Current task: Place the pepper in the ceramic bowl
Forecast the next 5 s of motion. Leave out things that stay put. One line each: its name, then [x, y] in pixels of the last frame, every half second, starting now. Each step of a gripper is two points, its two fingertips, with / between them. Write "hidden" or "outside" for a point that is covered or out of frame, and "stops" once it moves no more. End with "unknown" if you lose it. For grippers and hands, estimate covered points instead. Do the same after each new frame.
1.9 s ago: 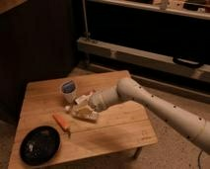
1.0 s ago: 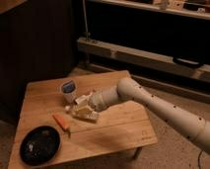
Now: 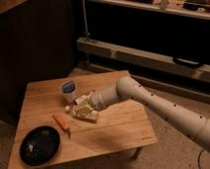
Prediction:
robot's right gripper: [75, 108]/[76, 106] [73, 104]/[73, 102] [65, 112]/[66, 110] [66, 118]/[68, 114] [61, 126]/[69, 110] [59, 130]/[68, 109] [59, 130]/[68, 110] [59, 132]/[66, 114] [61, 128]/[65, 119] [61, 131]/[67, 116] [60, 133]/[68, 113]

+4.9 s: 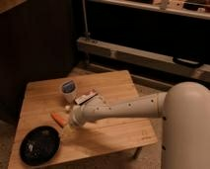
orange carrot: [60, 121] [59, 122] [58, 122] [58, 122] [58, 122] [58, 122] [58, 122] [57, 123] [57, 123] [56, 119] [50, 124]
robot's right gripper: [60, 133]/[68, 113] [60, 131]/[67, 114] [60, 129]/[67, 115] [60, 130]/[66, 115] [58, 130]/[64, 115] [57, 131]/[63, 116] [57, 131]/[63, 117] [58, 128]/[62, 119] [59, 128]/[63, 120] [63, 121]/[67, 112] [52, 126]/[54, 116]

